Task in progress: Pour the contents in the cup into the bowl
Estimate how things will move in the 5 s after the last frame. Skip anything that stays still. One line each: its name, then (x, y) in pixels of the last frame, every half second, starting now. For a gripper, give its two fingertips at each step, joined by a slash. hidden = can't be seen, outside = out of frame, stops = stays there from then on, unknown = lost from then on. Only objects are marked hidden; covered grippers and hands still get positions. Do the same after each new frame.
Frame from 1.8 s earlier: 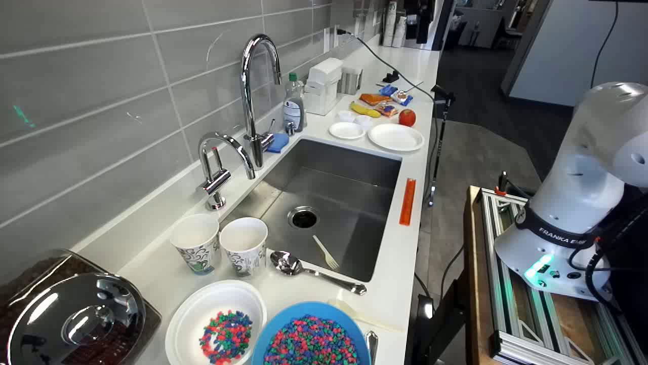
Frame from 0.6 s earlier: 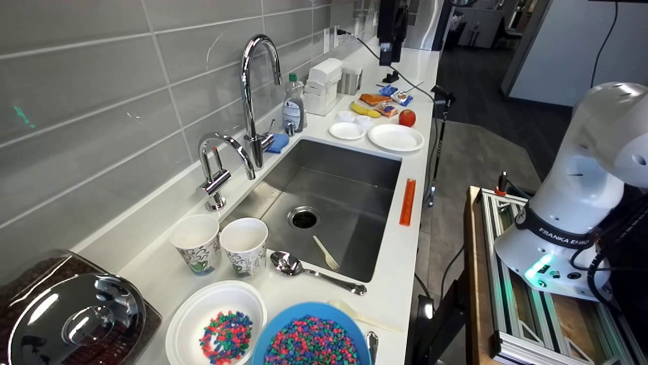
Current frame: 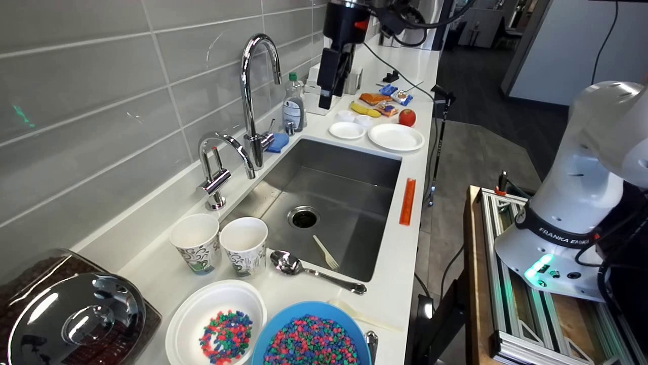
patterned white paper cup: (245, 246) (245, 246) (245, 246) (245, 246) (245, 246) (245, 246) (245, 246) (245, 246) (241, 245) (237, 243) (234, 226)
gripper: (335, 96)/(324, 109) (315, 134)/(306, 153) (313, 139)/(304, 158) (300, 151)/(291, 172) (290, 177)/(282, 201) (273, 192)/(266, 217) (260, 199)/(250, 225) (251, 212)/(245, 227) (245, 221)/(245, 222) (241, 219)/(241, 220) (234, 201)/(233, 203)

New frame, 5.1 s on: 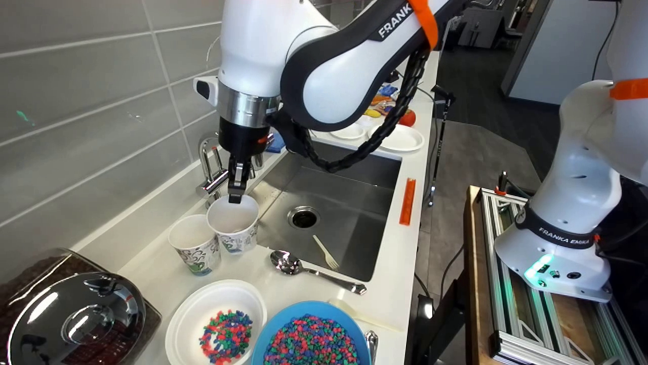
patterned white paper cup: (234, 224) (271, 211) (323, 215) (358, 228) (371, 246) (378, 259) (384, 266) (393, 274) (399, 278) (391, 273) (386, 269)
small multicoloured pebbles: hidden (283, 221) (326, 229) (363, 243) (379, 262) (389, 276) (395, 282) (405, 285) (412, 283) (402, 270) (394, 263)
gripper: (235, 199)/(235, 200) (264, 185)/(265, 186) (310, 193)/(311, 195) (340, 209)/(341, 210) (352, 234)/(354, 234) (348, 245)/(349, 245) (350, 251)/(352, 251) (366, 265)/(368, 266) (366, 270)/(368, 271) (356, 260)/(358, 261) (342, 256)/(343, 257)

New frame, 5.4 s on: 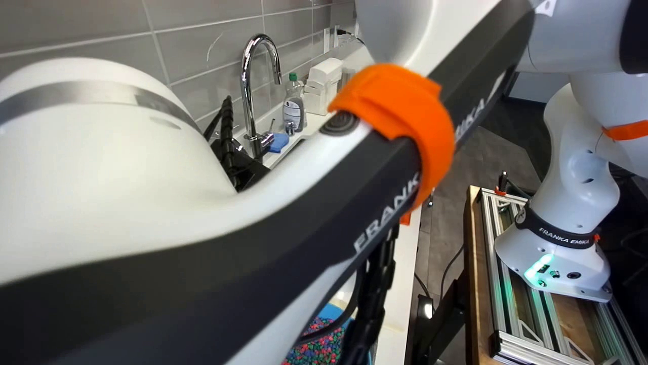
patterned white paper cup: hidden hidden (332, 240) (330, 241) (329, 239) (331, 229) (325, 224) (319, 218) (316, 211) (318, 201) (317, 195)
small multicoloured pebbles: hidden hidden hidden hidden hidden hidden hidden hidden (310, 268) (311, 318) (312, 335)
gripper: (322, 243)/(324, 244) (311, 234)/(313, 235) (301, 229)/(302, 231) (301, 230)/(302, 232) (299, 231)/(300, 233) (302, 225)/(304, 227) (296, 222)/(298, 224) (283, 225)/(285, 227) (282, 217)/(285, 218) (284, 210)/(286, 212) (283, 208)/(285, 210)

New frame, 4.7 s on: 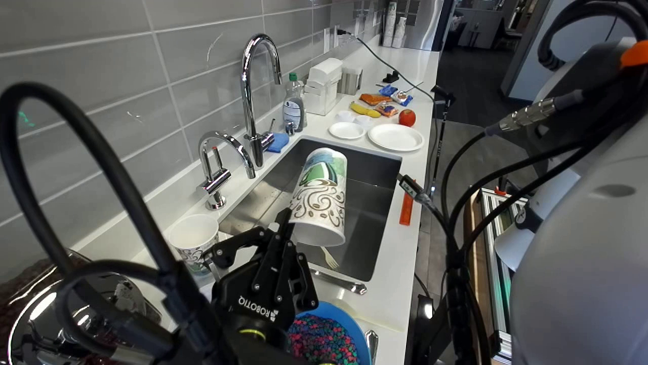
patterned white paper cup: (319, 198) (316, 193) (314, 189) (310, 183) (307, 181) (302, 182) (296, 185) (291, 187) (280, 199) (269, 208) (267, 213)
gripper: (284, 210)/(286, 211) (281, 207)/(284, 208) (279, 199)/(282, 201) (277, 189)/(279, 190) (274, 186)/(276, 187) (278, 169)/(280, 171) (274, 162)/(275, 164) (270, 159)/(270, 161) (268, 169)/(268, 171) (264, 184)/(264, 186) (265, 190)/(265, 192)

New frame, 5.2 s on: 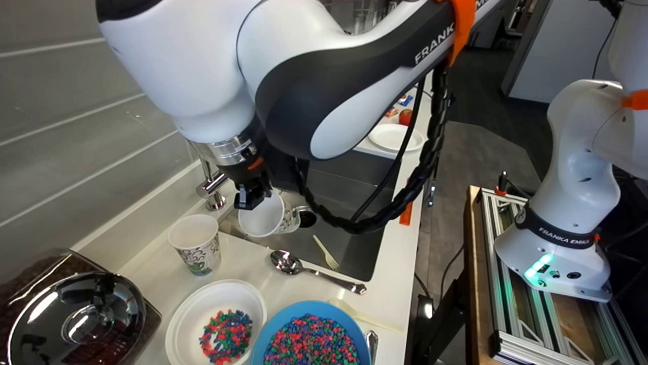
patterned white paper cup: (267, 214) (267, 214) (253, 212) (235, 209) (222, 207) (219, 210) (228, 213) (234, 226) (241, 235) (246, 241) (248, 246)
gripper: (266, 190)/(265, 192) (266, 190)/(266, 192) (254, 187)/(254, 189) (234, 183)/(233, 184) (228, 179)/(227, 181) (227, 184)/(226, 185) (239, 190)/(238, 191) (246, 202)/(244, 203) (253, 212)/(252, 213) (258, 217)/(257, 218) (259, 223)/(258, 224)

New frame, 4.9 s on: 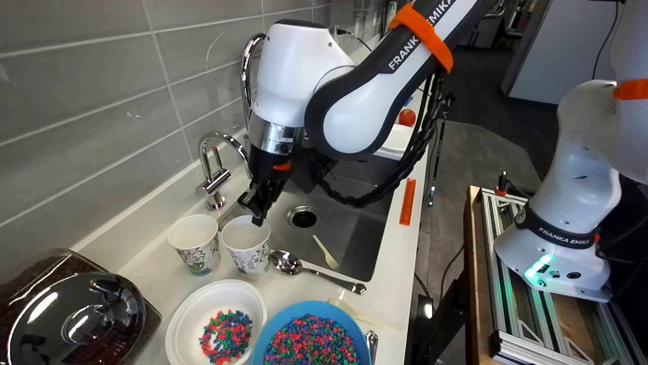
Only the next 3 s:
gripper: (259, 222)/(258, 223) (262, 227)/(260, 229) (260, 218)/(244, 234) (255, 203)/(229, 226) (267, 186)/(242, 210) (301, 178)/(279, 208) (314, 176)/(295, 208)

